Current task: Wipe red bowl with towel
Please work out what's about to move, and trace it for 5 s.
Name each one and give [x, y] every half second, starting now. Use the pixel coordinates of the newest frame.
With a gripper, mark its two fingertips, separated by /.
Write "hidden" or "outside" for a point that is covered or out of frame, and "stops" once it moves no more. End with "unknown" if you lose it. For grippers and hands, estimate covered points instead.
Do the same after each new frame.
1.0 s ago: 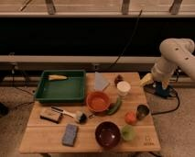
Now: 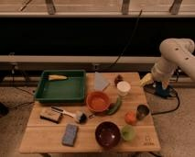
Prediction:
robot's right gripper: [162, 91]/[141, 90] [162, 91]/[141, 90] [162, 91]/[141, 90] [158, 85]/[137, 84] [143, 73]/[123, 74] [129, 70]/[110, 73] [116, 73]/[98, 77] [111, 78]/[94, 82] [106, 82]/[89, 86] [106, 83]/[90, 87] [108, 85]/[92, 88]

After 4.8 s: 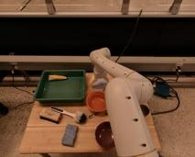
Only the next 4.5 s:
light gray towel: [100, 82] [99, 82] [102, 80] [105, 77] [108, 76] [108, 78] [100, 87] [97, 92] [98, 94] [98, 100]
robot's right gripper: [108, 84]/[92, 87] [105, 86]/[94, 89] [102, 87]/[100, 87] [103, 87]/[102, 87] [112, 81]/[111, 81] [114, 86]/[113, 86] [106, 93]/[104, 94] [108, 94]/[98, 102] [111, 92]/[96, 104] [116, 91]/[100, 102]

